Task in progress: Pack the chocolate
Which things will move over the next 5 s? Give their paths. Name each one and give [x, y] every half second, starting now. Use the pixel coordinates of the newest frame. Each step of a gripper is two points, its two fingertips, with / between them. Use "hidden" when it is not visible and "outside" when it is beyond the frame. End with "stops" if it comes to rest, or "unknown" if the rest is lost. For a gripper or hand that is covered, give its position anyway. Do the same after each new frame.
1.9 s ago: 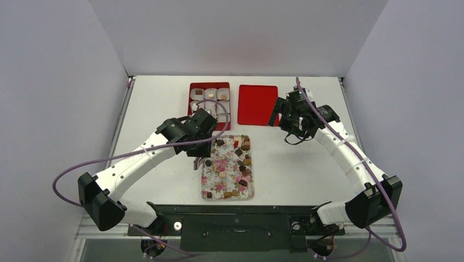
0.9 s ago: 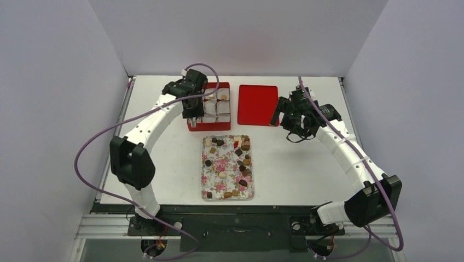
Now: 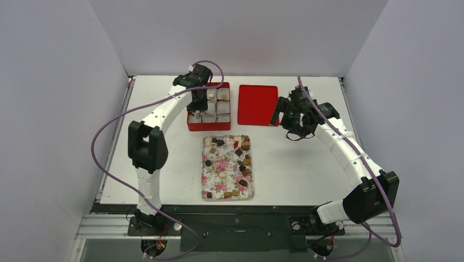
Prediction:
robot's left gripper: [196, 111]/[201, 111] [195, 106]/[202, 105] [198, 106]/[205, 106] [206, 135]/[214, 136] [204, 153]/[211, 154] [204, 159]/[211, 159] [206, 158]/[213, 159] [206, 158]/[211, 159] [207, 155]/[211, 156] [207, 153]/[211, 154] [207, 147]/[212, 147]

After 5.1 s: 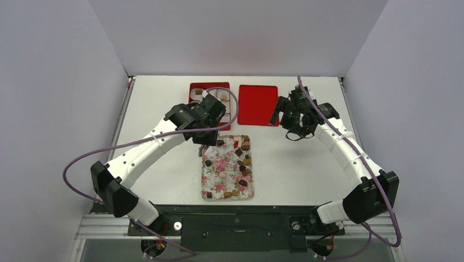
caramel square chocolate: [207, 155] [207, 155] [207, 156] [207, 156] hidden hidden hidden [196, 153] [204, 130] [208, 118] [209, 115]
robot's left gripper: [208, 143]/[212, 143] [203, 124]/[208, 124] [197, 143]/[204, 143] [197, 154]/[206, 155] [198, 159]/[205, 160] [199, 160]/[205, 161] [199, 161]/[204, 162] [205, 144]/[209, 145] [210, 114]/[213, 114] [207, 111]/[210, 111] [207, 111]/[212, 111]

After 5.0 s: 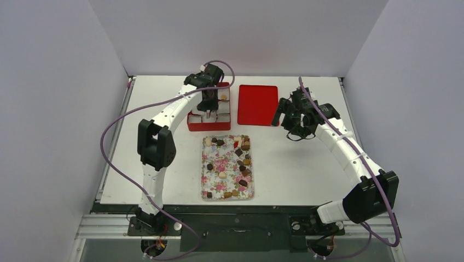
caramel square chocolate: [209, 115] [212, 108] hidden [214, 105] stops
dark square chocolate: [210, 195] [210, 195] [210, 195] [210, 195] [210, 195] [210, 195] [210, 195] hidden hidden [196, 193] [202, 162]
robot's left gripper: [207, 111]/[212, 111] [206, 106]/[212, 106] [211, 116]/[218, 117] [216, 161]/[223, 163] [204, 183]/[211, 185] [198, 195]/[205, 198] [198, 198]/[205, 200] [196, 200]/[204, 203] [199, 200]/[204, 202] [205, 184]/[209, 186] [210, 152]/[214, 152]
robot's right gripper: [273, 125]/[290, 132] [272, 125]/[290, 132] [272, 123]/[290, 131] [271, 126]/[289, 133] [268, 131]/[286, 138] stops

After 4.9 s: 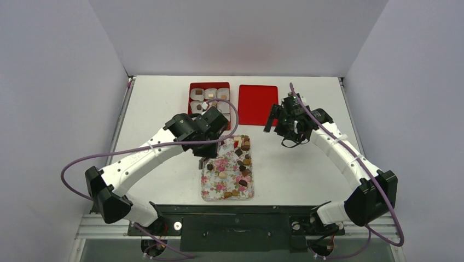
dark square chocolate: [201, 166] [209, 139] [214, 119] [218, 115] [221, 111] stops
robot's left gripper: [209, 155]/[213, 156] [212, 123]/[216, 123] [215, 112]/[219, 111] [218, 111]/[222, 110] [217, 109]/[222, 108] [217, 109]/[222, 108] [212, 112]/[218, 111] [224, 161]/[230, 162] [229, 175]/[235, 178] [227, 180]/[236, 184] [227, 184]/[236, 188]

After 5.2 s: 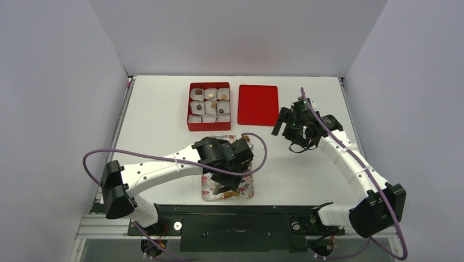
dark oval chocolate: hidden hidden hidden [215, 182] [204, 153] [196, 130] [194, 127] [195, 126] [194, 124] stops
robot's left gripper: [227, 185]/[235, 189] [227, 187]/[235, 191] [229, 187]/[234, 190] [225, 174]/[230, 176] [212, 142]/[218, 143] [197, 121]/[202, 121] [193, 121]/[198, 122] stops

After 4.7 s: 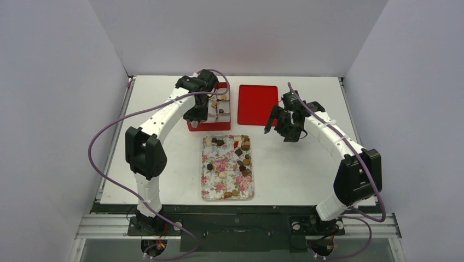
robot's left gripper: [191, 121]/[198, 122] [191, 121]/[198, 121] [192, 118]/[199, 119] [213, 142]/[220, 144] [229, 163]/[236, 166] [234, 170]/[240, 172] [232, 170]/[239, 173] [232, 172]/[238, 174] [230, 173]/[236, 176] stops
robot's right gripper: [266, 133]/[282, 140] [266, 132]/[283, 140] [267, 131]/[283, 138] [270, 130]/[286, 138] [275, 135]/[292, 143] [276, 138]/[293, 147] stops

